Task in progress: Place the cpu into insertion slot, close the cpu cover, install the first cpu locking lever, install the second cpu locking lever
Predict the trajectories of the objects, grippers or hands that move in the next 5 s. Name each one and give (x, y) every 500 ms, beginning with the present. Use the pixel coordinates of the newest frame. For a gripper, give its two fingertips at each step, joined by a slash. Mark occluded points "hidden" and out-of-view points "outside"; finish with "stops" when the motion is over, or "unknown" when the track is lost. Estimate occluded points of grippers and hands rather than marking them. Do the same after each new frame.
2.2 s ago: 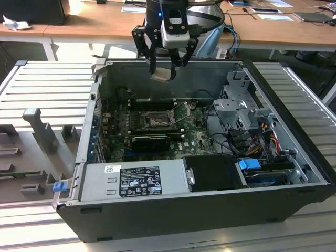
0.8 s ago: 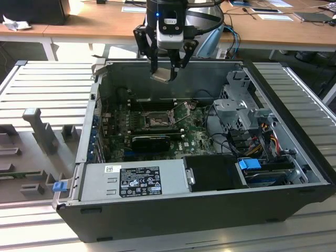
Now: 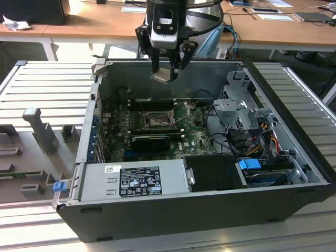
gripper: (172, 80)/(157, 73) (172, 80)/(157, 73) (172, 81)/(157, 74) (172, 81)/(158, 74) (172, 81)/(158, 74) (172, 82)/(159, 74) (172, 82)/(160, 74) (172, 83)/(161, 74) (172, 84)/(161, 74) stops

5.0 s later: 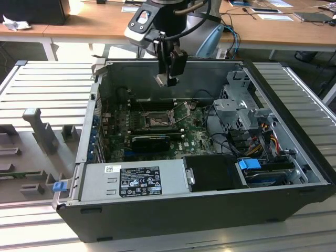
silver cpu chip: (166, 79) (167, 80) (167, 81) (167, 81) (167, 82) (167, 83) (167, 85) (167, 86) (166, 87) (165, 88) (164, 89)
gripper: (171, 86)/(164, 75) (170, 87)/(165, 76) (170, 88)/(165, 77) (170, 88)/(165, 77) (170, 89)/(165, 78) (170, 89)/(165, 79) (169, 91)/(166, 80) (169, 93)/(166, 82) (169, 94)/(166, 83) (167, 95)/(164, 84) (166, 96)/(164, 85)

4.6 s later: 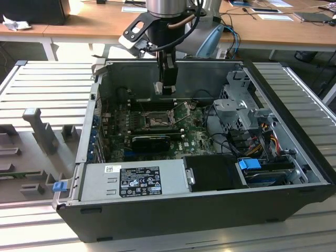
silver cpu chip: (165, 88) (164, 89) (163, 91) (162, 94) (162, 96) (162, 99) (162, 100) (162, 102) (162, 103) (162, 104) (161, 107)
gripper: (167, 95)/(164, 84) (166, 96)/(164, 85) (164, 98)/(163, 86) (164, 100)/(162, 89) (163, 104)/(162, 93) (163, 106)/(162, 95) (163, 108)/(162, 97) (163, 108)/(162, 97) (163, 109)/(162, 98) (162, 111)/(161, 99) (162, 113)/(161, 102)

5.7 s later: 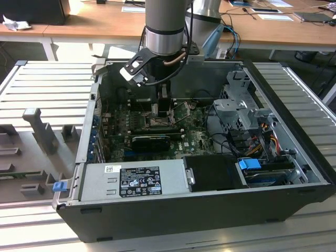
silver cpu chip: (161, 110) (161, 111) (161, 112) (161, 114) (161, 115) stops
gripper: (162, 116)/(161, 105) (162, 119)/(161, 108) (162, 120)/(161, 109) (161, 121)/(160, 110) stops

